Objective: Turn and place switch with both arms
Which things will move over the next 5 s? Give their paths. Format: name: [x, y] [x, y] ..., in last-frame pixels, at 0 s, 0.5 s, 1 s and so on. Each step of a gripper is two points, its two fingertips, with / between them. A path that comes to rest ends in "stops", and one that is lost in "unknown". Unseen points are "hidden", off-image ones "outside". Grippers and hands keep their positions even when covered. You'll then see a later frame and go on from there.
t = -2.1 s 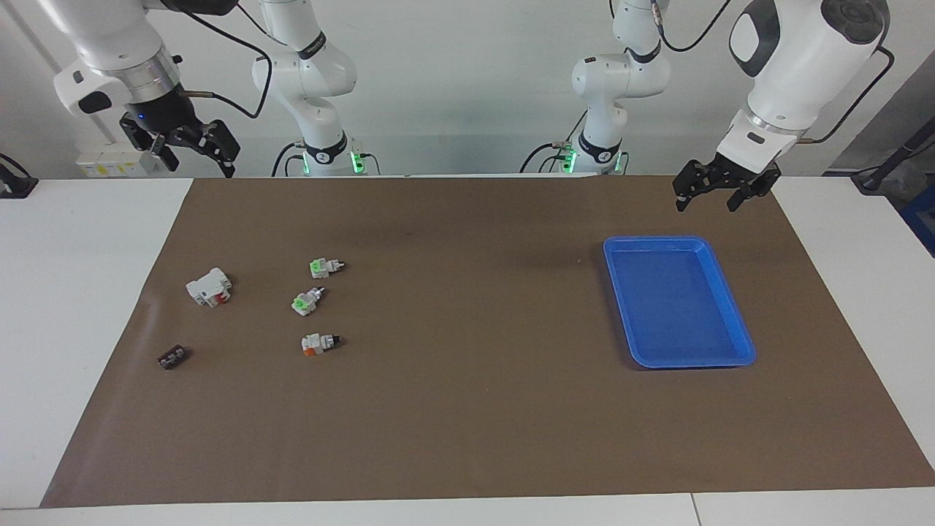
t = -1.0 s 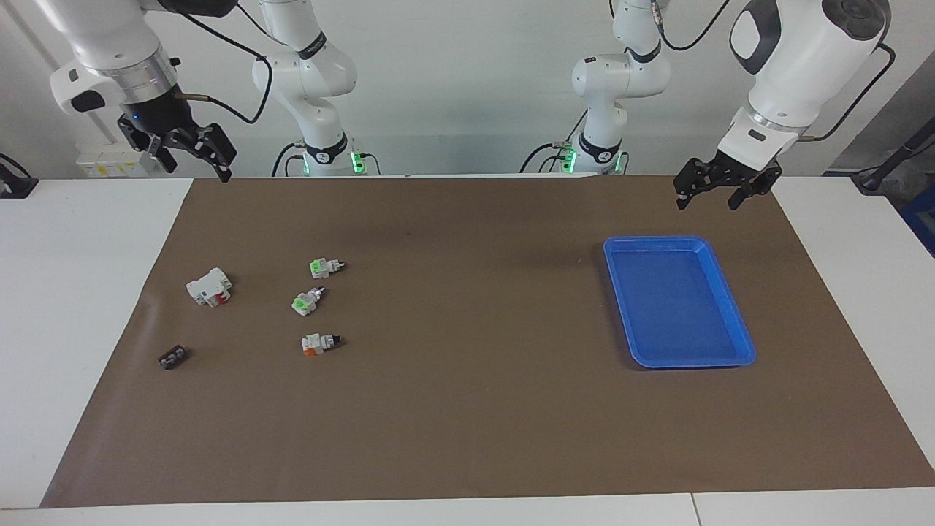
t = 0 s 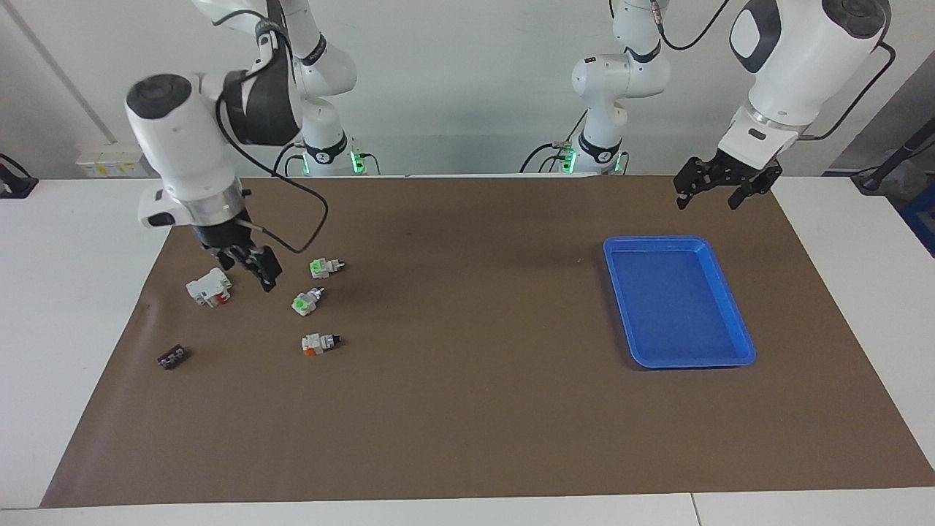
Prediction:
white and orange switch with black knob: [320, 343] [320, 343] [320, 343] [317, 339] [375, 327] [486, 282] [559, 247] [568, 238] [573, 232] [579, 226] [587, 220]
robot's left gripper: [684, 204]/[732, 203] [684, 204]/[732, 203] [684, 204]/[732, 203] [684, 203]/[732, 203] [684, 203]/[732, 203] [684, 203]/[732, 203] [684, 203]/[732, 202] [666, 198]/[712, 201] [643, 190]/[674, 198] [627, 206]/[637, 201] [614, 209]/[612, 201]
robot's right gripper: [252, 289]/[287, 311] [302, 325]/[325, 353] [307, 326]/[327, 353] [310, 337]/[316, 348] [367, 331]/[368, 343] [488, 278]/[489, 291] [559, 244]/[560, 256] [571, 236]/[572, 248] [571, 236]/[572, 248] [577, 227]/[579, 239] [585, 219]/[586, 229]

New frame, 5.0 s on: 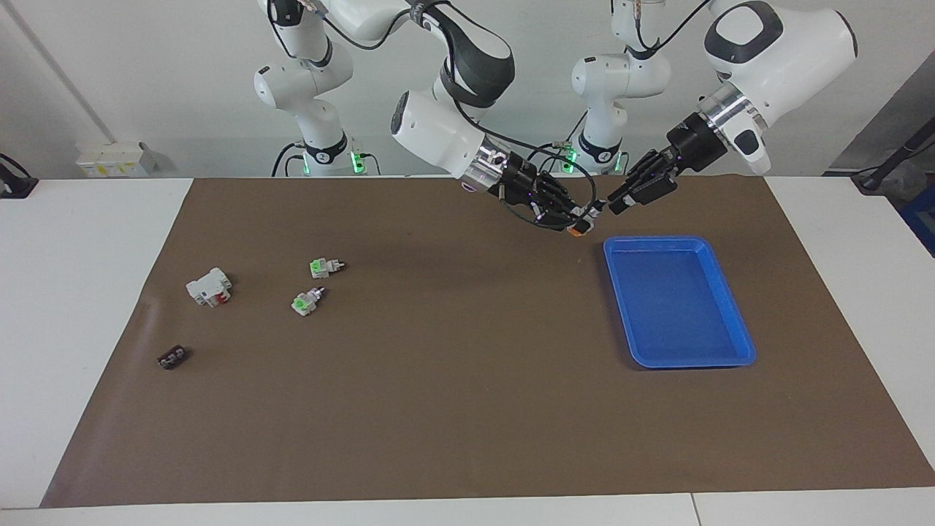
robot's left gripper: [614, 210]/[613, 201] [614, 212]/[610, 202] [616, 214]/[610, 203] [615, 216]/[608, 201] [613, 209]/[604, 190] [647, 217]/[630, 198] [644, 219]/[625, 201] [624, 215]/[606, 197] [617, 213]/[600, 194] [608, 210]/[592, 192] [612, 204]/[597, 188]

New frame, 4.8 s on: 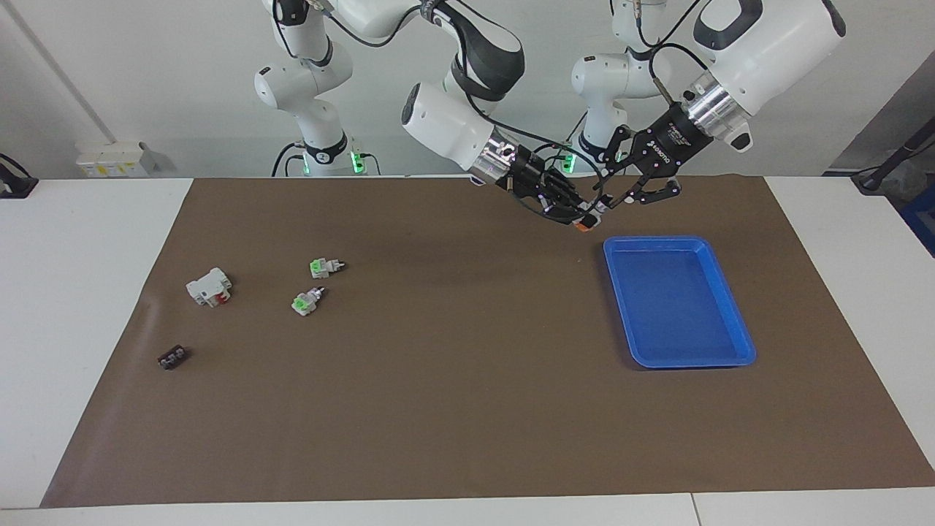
white and orange switch with black knob: [593, 215] [593, 215] [592, 215] [592, 215] [590, 215] [584, 216] [579, 215] [575, 216] [571, 218] [568, 221] [599, 227]
robot's left gripper: [612, 206]/[597, 189] [610, 202]/[598, 188] [610, 200]/[604, 193] [610, 199]/[606, 195] [608, 200]/[604, 196] [601, 200]/[600, 196] [592, 199]/[594, 197] [588, 198]/[592, 199] [585, 200]/[590, 202] [560, 195]/[564, 198] [624, 213]/[629, 215]
robot's right gripper: [592, 213]/[594, 223] [593, 214]/[594, 223] [593, 212]/[595, 222] [593, 212]/[595, 222] [592, 213]/[594, 222] [587, 213]/[588, 222] [580, 212]/[581, 222] [577, 213]/[578, 223] [575, 215]/[576, 225] [578, 201]/[585, 224] [561, 215]/[570, 232]

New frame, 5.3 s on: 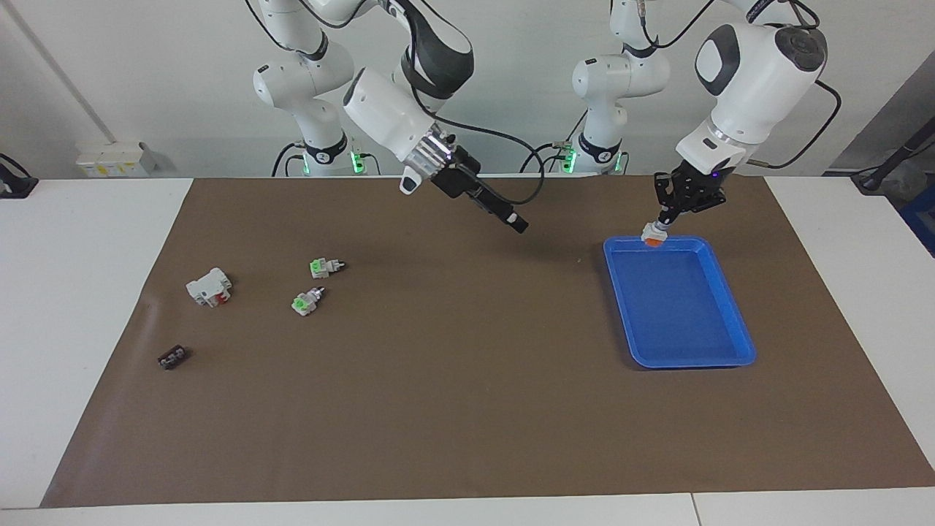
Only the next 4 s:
white and orange switch with black knob: [656, 232] [668, 249] [673, 261] stops
robot's left gripper: [664, 217]/[669, 218] [676, 240]/[681, 241] [692, 251]/[713, 253] [719, 237]/[751, 241] [684, 211]/[714, 212] [693, 185]/[744, 186] stops
robot's right gripper: [514, 221]/[527, 229] [397, 267]/[429, 271] [276, 249]/[319, 257] [218, 188]/[266, 196] [181, 176]/[233, 183] [196, 177]/[249, 182] stops

